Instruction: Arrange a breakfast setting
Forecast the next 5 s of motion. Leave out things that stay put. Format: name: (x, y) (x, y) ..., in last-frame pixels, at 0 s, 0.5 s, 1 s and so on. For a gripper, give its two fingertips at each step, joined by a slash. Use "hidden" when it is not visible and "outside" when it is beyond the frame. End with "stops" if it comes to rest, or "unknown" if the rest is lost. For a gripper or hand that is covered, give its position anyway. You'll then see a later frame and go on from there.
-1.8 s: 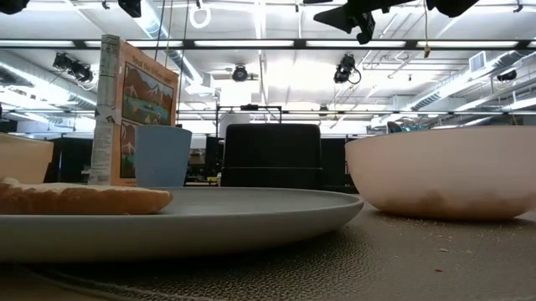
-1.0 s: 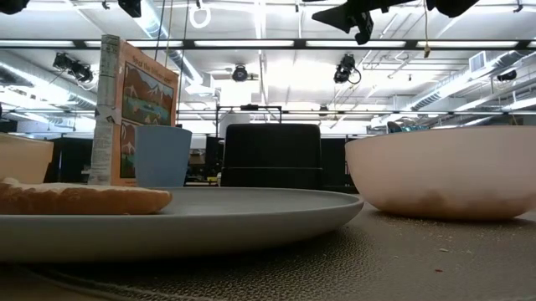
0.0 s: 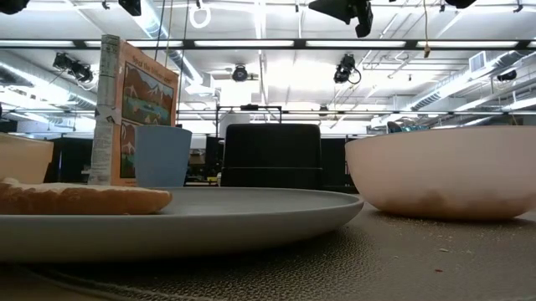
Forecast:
robot's left gripper: outside outside outside outside outside outside (77, 31)/(57, 18) outside outside outside outside
robot's right gripper: outside/(309, 7) outside/(309, 8) outside/(309, 8) outside outside outside outside outside/(299, 13) stops

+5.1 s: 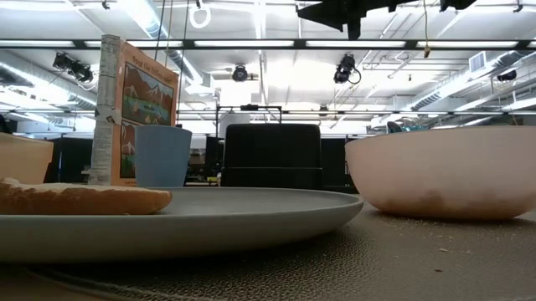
red and yellow apple: hidden hidden hidden hidden hidden hidden (212, 84) (253, 158) (240, 150) (230, 154) (220, 158)
robot's left gripper: outside outside outside outside outside outside (206, 39)/(205, 39) (248, 110)/(247, 109) (237, 104)/(237, 104) (221, 104)/(220, 103) (217, 122)/(208, 119)
robot's right gripper: outside/(299, 15) outside/(299, 15) outside/(299, 15) outside/(299, 15) outside/(299, 15) (294, 3)/(299, 20) (305, 20)/(311, 32) (316, 25)/(321, 35) stops

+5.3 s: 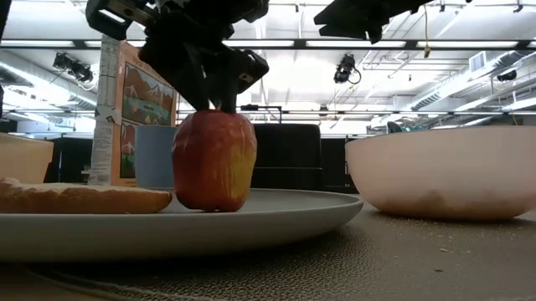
robot's left gripper: (229, 118)/(207, 110) (230, 84)/(201, 70) (219, 58)/(198, 47) (217, 21)/(204, 13) (205, 29)/(196, 23) (191, 41)/(177, 37) (162, 41)/(150, 37) (151, 34)/(139, 28) stops
robot's right gripper: (315, 23)/(321, 34) (317, 24)/(322, 35) (349, 53)/(356, 60) (353, 84)/(364, 85) (372, 103)/(386, 101) (365, 102)/(385, 101) (371, 122)/(390, 118) (376, 128)/(396, 125) (381, 132)/(401, 130) (382, 134)/(396, 134) (380, 131)/(393, 131)

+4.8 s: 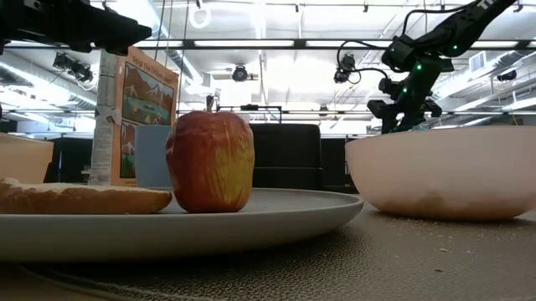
metal spoon: (401, 156) (401, 145) (404, 117) (402, 89) (388, 67) (369, 58) (349, 75) (330, 92) (314, 99) (310, 106) (314, 124)
robot's right gripper: (382, 134)/(396, 134) (380, 122)/(394, 122) (385, 94)/(398, 96) (388, 63)/(400, 67) (386, 27)/(397, 33) (363, 16)/(365, 28) (338, 29)/(332, 45) (311, 45)/(302, 64) (288, 59)/(279, 83) (283, 62)/(275, 88) (279, 67)/(273, 95)

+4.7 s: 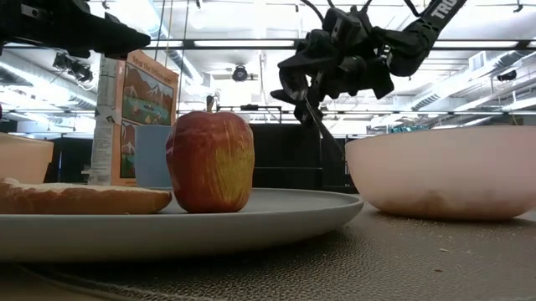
metal spoon: (312, 113) (316, 134) (324, 152) (335, 162) (338, 169) (346, 174) (366, 201) (378, 218) stops
robot's left gripper: (150, 40)/(138, 35) (150, 41)/(137, 36) (149, 45)/(137, 40) (149, 46)/(136, 42) (149, 47)/(136, 43) (149, 47)/(136, 43) (148, 47)/(136, 43) (148, 47)/(136, 43) (148, 47)/(136, 43) (139, 33)/(127, 26) (126, 17)/(114, 7)
robot's right gripper: (281, 65)/(274, 92) (276, 83)/(271, 112) (273, 102)/(269, 133) (274, 114)/(273, 146) (276, 126)/(278, 158) (277, 127)/(279, 159) (280, 132)/(281, 165) (278, 133)/(280, 165) (276, 116)/(276, 147) (297, 77)/(296, 99) (324, 48)/(323, 66)

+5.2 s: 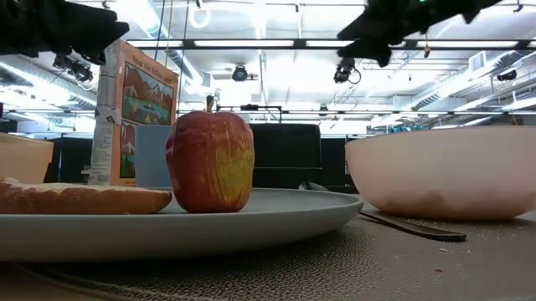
robot's left gripper: (128, 27)/(117, 17) (131, 40)/(121, 32) (132, 45)/(123, 37) (134, 54)/(125, 45) (134, 57)/(125, 48) (134, 69)/(124, 60) stops
robot's right gripper: (336, 40)/(336, 55) (373, 42)/(374, 57) (400, 40)/(399, 57) (404, 56)/(402, 73) (402, 74)/(401, 89) (405, 79)/(402, 98) (410, 72)/(403, 94) stops

